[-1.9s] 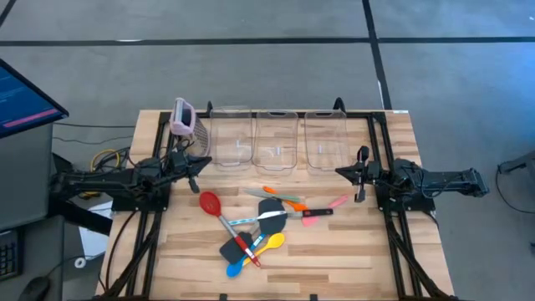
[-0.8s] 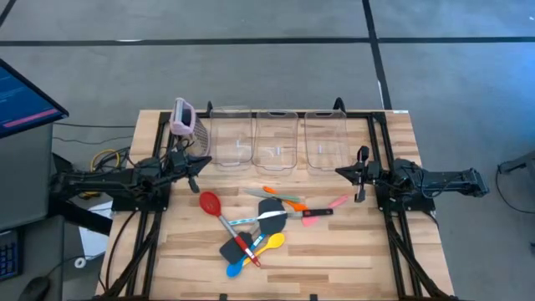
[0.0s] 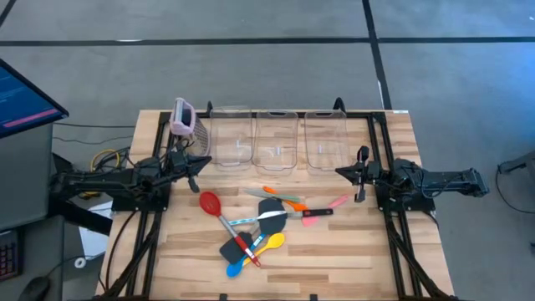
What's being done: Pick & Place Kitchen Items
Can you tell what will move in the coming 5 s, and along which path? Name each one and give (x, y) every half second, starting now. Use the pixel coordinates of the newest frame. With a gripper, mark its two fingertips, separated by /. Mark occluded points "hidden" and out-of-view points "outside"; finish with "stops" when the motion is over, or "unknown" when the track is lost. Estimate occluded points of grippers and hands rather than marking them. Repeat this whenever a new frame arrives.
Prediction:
robot's left gripper: (212, 158)/(212, 158) (213, 161)/(213, 161) (213, 163)/(213, 163) (213, 163)/(213, 163) (217, 172)/(218, 172) (221, 176)/(221, 176) stops
robot's right gripper: (335, 170)/(335, 170) (336, 169)/(336, 169) (337, 166)/(337, 166) (324, 166)/(324, 166) (301, 181)/(301, 181) (288, 196)/(288, 196) (277, 211)/(277, 211) (273, 225)/(273, 225) (276, 224)/(275, 220) (275, 217)/(273, 207) (277, 215)/(274, 207)

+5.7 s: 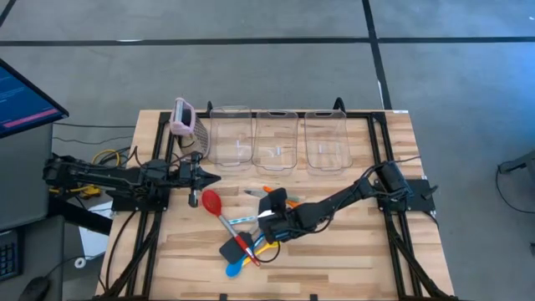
knife with blue patterned handle: (257, 217) (256, 217) (257, 215) (259, 208) (258, 200) (263, 178) (279, 150) (297, 122) (286, 132) (275, 141) (271, 145)
robot's right gripper: (272, 212)/(271, 208) (271, 211)/(271, 211) (274, 208)/(274, 208) (274, 202)/(274, 202) (277, 196)/(277, 196) (288, 179)/(288, 179) (322, 142)/(322, 142) (312, 140)/(312, 140) (295, 145)/(295, 145) (287, 149)/(287, 149) (286, 154)/(286, 154)

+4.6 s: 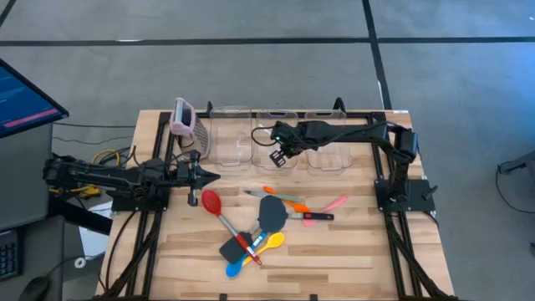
robot's right gripper: (285, 150)/(285, 150) (286, 155)/(286, 155) (285, 158)/(285, 158) (281, 159)/(284, 156) (276, 156)/(277, 156) (283, 173)/(283, 173) (284, 175)/(284, 175) (304, 186)/(304, 186) (307, 193)/(307, 193) (298, 197)/(298, 197) (292, 195)/(292, 193)

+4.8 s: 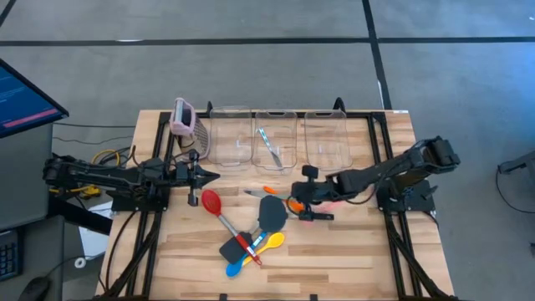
robot's right gripper: (292, 195)/(292, 194) (292, 197)/(293, 190) (290, 196)/(291, 187) (289, 194)/(291, 185) (289, 197)/(291, 188) (289, 199)/(290, 190) (287, 202)/(288, 198) (286, 195)/(286, 194) (295, 203)/(296, 202) (291, 205)/(292, 198) (290, 201)/(290, 190)

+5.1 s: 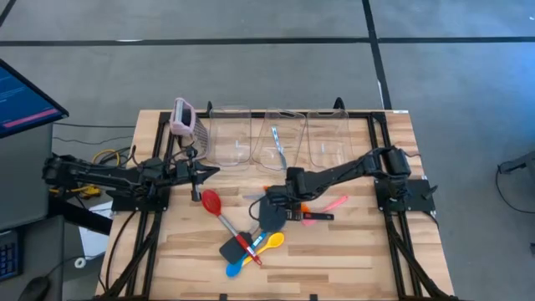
knife with green handle: (270, 196) (270, 196) (270, 196) (270, 192) (271, 187) (270, 160) (272, 125) (279, 125) (280, 131) (280, 133) (281, 136)
robot's right gripper: (290, 200)/(290, 190) (290, 200)/(290, 190) (293, 200)/(293, 192) (291, 195)/(292, 191) (292, 195)/(293, 191) (282, 174)/(284, 171) (288, 141)/(290, 140) (286, 146)/(289, 145) (289, 152)/(292, 151) (289, 154)/(292, 153) (279, 151)/(287, 148)

